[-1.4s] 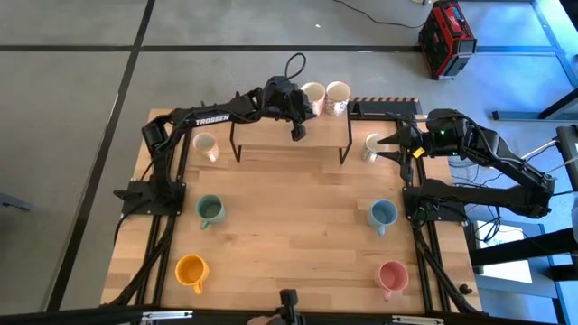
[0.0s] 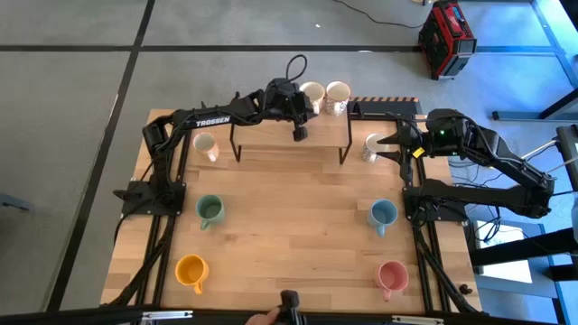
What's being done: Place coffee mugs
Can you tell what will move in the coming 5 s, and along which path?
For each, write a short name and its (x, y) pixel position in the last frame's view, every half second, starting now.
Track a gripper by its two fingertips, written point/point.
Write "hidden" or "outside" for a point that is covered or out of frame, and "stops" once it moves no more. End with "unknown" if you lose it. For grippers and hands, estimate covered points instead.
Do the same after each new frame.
robot's left gripper: (316, 113)/(317, 115) (315, 111)/(316, 117) (309, 111)/(311, 116) (303, 130)/(306, 136) (278, 162)/(281, 167) (235, 160)/(238, 165) (211, 166)/(218, 171) (206, 168)/(214, 172) (210, 162)/(218, 167) (214, 159)/(222, 164) (215, 156)/(221, 160)

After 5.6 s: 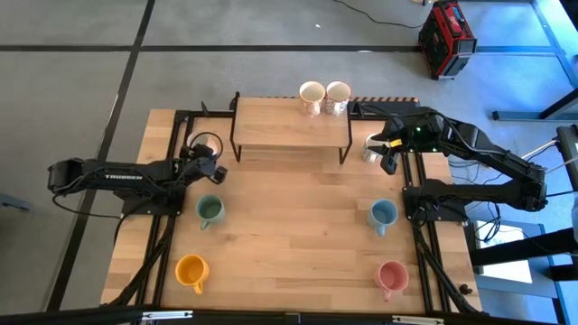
white mug with orange pattern: (202, 147) (210, 156) (217, 165) (226, 171) (241, 169) (256, 166) (264, 136) (273, 119) (282, 105) (284, 101) (285, 100)
robot's left gripper: (216, 157)/(217, 158) (224, 166)/(224, 167) (226, 173)/(226, 174) (232, 179)/(233, 179) (242, 190)/(242, 190) (260, 183)/(260, 184) (270, 152)/(270, 153) (280, 132)/(280, 133) (286, 122)/(286, 123) (286, 119)/(286, 120) (287, 118)/(287, 118)

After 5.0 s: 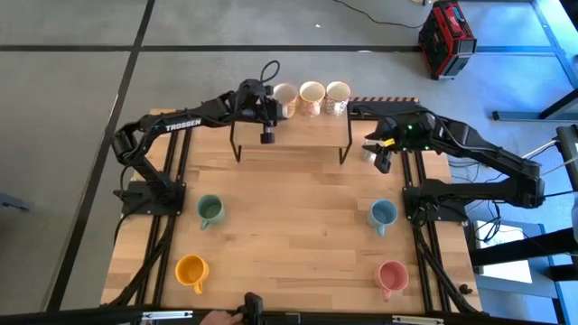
robot's left gripper: (287, 118)/(287, 118) (287, 116)/(287, 118) (290, 115)/(290, 119) (289, 112)/(289, 117) (285, 111)/(286, 118) (281, 113)/(282, 120) (273, 116)/(276, 123) (266, 141)/(268, 148) (266, 148)/(268, 155) stops
robot's right gripper: (362, 147)/(364, 139) (361, 148)/(363, 140) (361, 150)/(363, 141) (361, 150)/(363, 142) (361, 150)/(363, 142) (361, 150)/(363, 142) (360, 150)/(363, 142) (372, 149)/(383, 142) (370, 149)/(379, 144) (367, 149)/(374, 145) (370, 152)/(374, 150)

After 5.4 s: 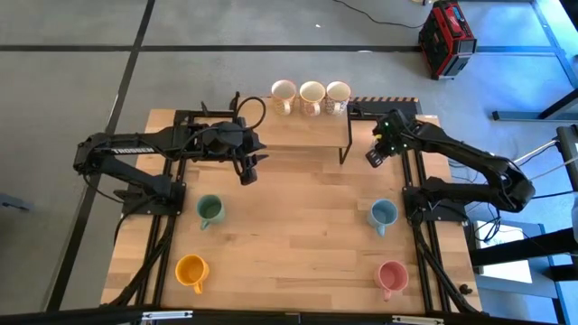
white mug with black pattern: (380, 147) (380, 149) (364, 169) (332, 184) (320, 184) (316, 181) (315, 180) (315, 180) (315, 180) (315, 178) (314, 173)
robot's left gripper: (266, 148)/(268, 156) (266, 148)/(268, 156) (266, 148)/(268, 156) (267, 148)/(268, 155) (267, 148)/(268, 155) (267, 148)/(268, 155) (277, 144)/(280, 153) (308, 175)/(312, 185) (319, 198)/(326, 207) (321, 190)/(328, 197) (316, 190)/(323, 197)
robot's right gripper: (373, 151)/(373, 150) (377, 151)/(377, 151) (362, 174)/(362, 174) (333, 188)/(333, 188) (317, 187)/(317, 187) (312, 191)/(313, 186) (329, 182)/(329, 172) (360, 182)/(361, 173) (365, 183)/(365, 173) (372, 187)/(371, 177) (373, 187)/(373, 177)

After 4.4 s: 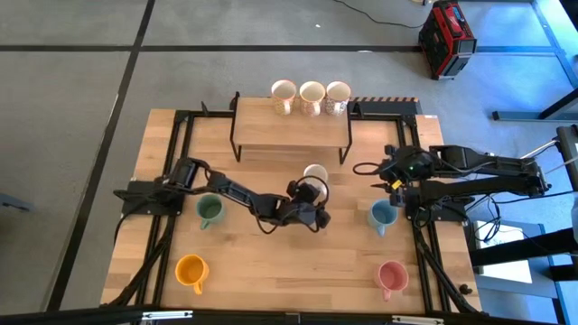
white mug with black pattern: (315, 180) (313, 173) (314, 173) (314, 173) (314, 173) (313, 173) (318, 171) (319, 163) stops
robot's left gripper: (321, 192)/(328, 199) (318, 188)/(326, 195) (319, 198)/(326, 205) (322, 178)/(328, 188) (315, 177)/(317, 187) (314, 179)/(314, 185) (316, 182)/(316, 183) (324, 173)/(324, 174) (312, 173)/(311, 174) stops
robot's right gripper: (371, 186)/(370, 176) (373, 187)/(372, 177) (372, 185)/(371, 175) (368, 183)/(367, 173) (365, 183)/(365, 174) (362, 183)/(363, 174) (356, 182)/(358, 170) (341, 187)/(338, 172) (338, 179)/(337, 162) (323, 193)/(320, 180) (320, 186)/(319, 184)

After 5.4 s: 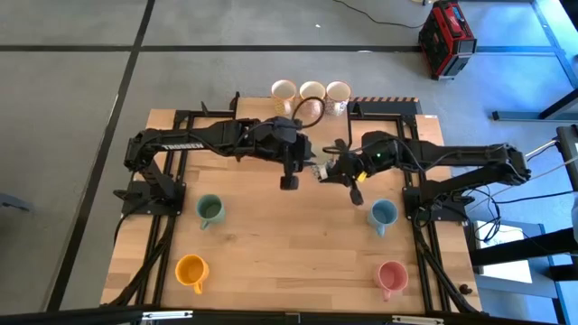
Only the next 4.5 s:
white mug with black pattern: (320, 161) (321, 144) (318, 155) (311, 172) (302, 173) (301, 176) stops
robot's left gripper: (314, 157)/(314, 163) (307, 155)/(310, 164) (316, 168)/(319, 178) (300, 179)/(302, 188) (293, 179)/(295, 188) (292, 178)/(295, 187) (292, 177)/(295, 186) (295, 191)/(297, 200) (293, 199)/(295, 206) (298, 195)/(300, 203)
robot's right gripper: (319, 181)/(319, 181) (317, 165)/(317, 165) (314, 174)/(314, 174) (305, 187)/(305, 187) (295, 189)/(295, 189) (296, 196)/(296, 193) (307, 200)/(306, 191) (317, 198)/(317, 189) (325, 196)/(324, 186) (320, 187)/(321, 177)

